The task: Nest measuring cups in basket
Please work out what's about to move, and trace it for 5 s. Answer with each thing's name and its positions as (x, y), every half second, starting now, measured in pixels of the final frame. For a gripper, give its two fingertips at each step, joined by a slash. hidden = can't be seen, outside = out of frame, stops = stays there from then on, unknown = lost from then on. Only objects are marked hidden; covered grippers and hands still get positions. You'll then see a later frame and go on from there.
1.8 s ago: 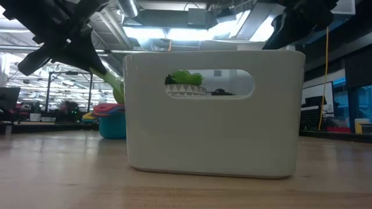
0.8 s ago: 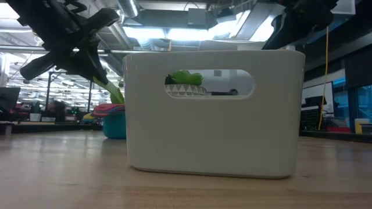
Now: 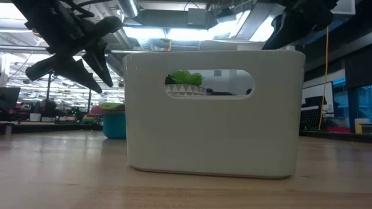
robot's left gripper: (103, 91)/(112, 86) (96, 97)/(106, 92) (94, 98)/(104, 93) (95, 98)/(105, 93) (91, 85)/(105, 77) (82, 87)/(108, 70) (86, 103)/(106, 77) (89, 115)/(102, 83) (97, 112)/(109, 79) (101, 118)/(114, 84) (110, 120)/(124, 86)

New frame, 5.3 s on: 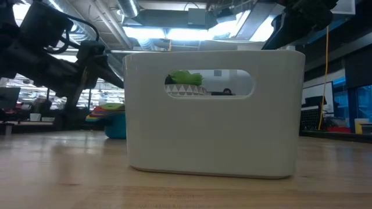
green measuring cup: (119, 108) (124, 109) (124, 109) (124, 109) (124, 109) (124, 109) (125, 108) (126, 107) (127, 106) (125, 108) (125, 111)
robot's left gripper: (112, 122)/(127, 88) (117, 124)/(133, 92) (118, 123)/(134, 92) (118, 124)/(134, 92) (118, 124)/(134, 92) (119, 122)/(132, 95) (119, 120)/(130, 97) (120, 119)/(130, 99) (121, 117)/(129, 101) (122, 115)/(127, 103) (123, 113)/(126, 105)

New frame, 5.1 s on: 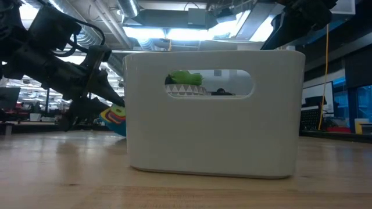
green measuring cup: (124, 111) (128, 96) (134, 41) (171, 19) (202, 6) (206, 33) (205, 65) (198, 83) (198, 88) (206, 96) (214, 101)
stack of colorful measuring cups: (123, 120) (127, 106) (136, 57) (170, 37) (199, 28) (207, 62) (203, 90) (194, 106) (191, 110) (191, 112) (194, 112)
robot's left gripper: (123, 112)/(126, 105) (128, 98)/(131, 90) (134, 49)/(134, 37) outside outside (204, 46)/(208, 30) (202, 68)/(207, 53) (191, 89)/(197, 74) (189, 93)/(196, 77) (186, 98)/(199, 71) (184, 102)/(197, 76)
robot's right gripper: (263, 52)/(261, 53) (263, 52)/(261, 53) (263, 52)/(261, 53) (257, 45)/(255, 46) (252, 37)/(250, 39) outside/(243, 8) stops

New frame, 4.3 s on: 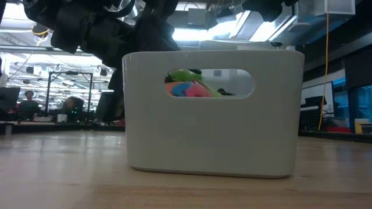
green measuring cup: (203, 94) (211, 99) (218, 105) (221, 107) stops
stack of colorful measuring cups: (189, 111) (193, 112) (196, 113) stops
robot's left gripper: (188, 96)/(198, 73) (185, 103)/(198, 77) (183, 102)/(196, 75) (181, 96)/(194, 69) (187, 64)/(196, 34) (193, 35)/(198, 7) (195, 48)/(201, 25) (188, 61)/(193, 42) (182, 71)/(187, 53) stops
robot's right gripper: (248, 0)/(243, 8) (248, 0)/(243, 8) (248, 0)/(243, 8) (248, 0)/(243, 8) outside/(244, 7) outside (237, 31)/(226, 35) (233, 54)/(222, 56) (220, 63)/(210, 64) (224, 71)/(212, 70) (218, 64)/(208, 64)

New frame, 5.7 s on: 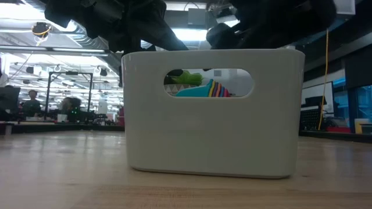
stack of colorful measuring cups: (197, 113) (197, 113) (197, 113) (203, 100) (207, 93) (202, 102) (195, 108) (192, 108) (189, 108) (186, 108) (183, 108)
white plastic basket: (213, 113) (213, 113) (218, 113) (225, 102) (229, 97) (223, 106) (215, 113) (212, 112) (209, 112) (207, 112) (204, 112)
robot's right gripper: (231, 62)/(203, 70) (231, 91)/(202, 87) (227, 101)/(201, 91) (225, 109)/(201, 99) (226, 116)/(202, 105) (215, 107)/(197, 100) (214, 104)/(195, 96) (206, 104)/(187, 95) (203, 104)/(188, 96) stops

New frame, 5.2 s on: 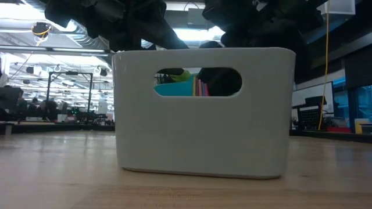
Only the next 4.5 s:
white plastic basket: (203, 112) (203, 112) (203, 112) (203, 112) (203, 112) (203, 112) (203, 112) (203, 112) (202, 112) (196, 112)
robot's left gripper: (183, 70)/(187, 52) (188, 63)/(194, 44) (174, 25)/outside outside (159, 1)/outside outside (185, 31)/(220, 4) (178, 90)/(209, 75) (173, 127)/(204, 118) (167, 136)/(196, 129)
robot's right gripper: (198, 103)/(188, 99) (197, 103)/(187, 98) (198, 103)/(187, 98) (206, 98)/(194, 94) (227, 82)/(211, 80) (278, 42)/(256, 45) (312, 47)/(285, 50) (314, 52)/(286, 54) stops

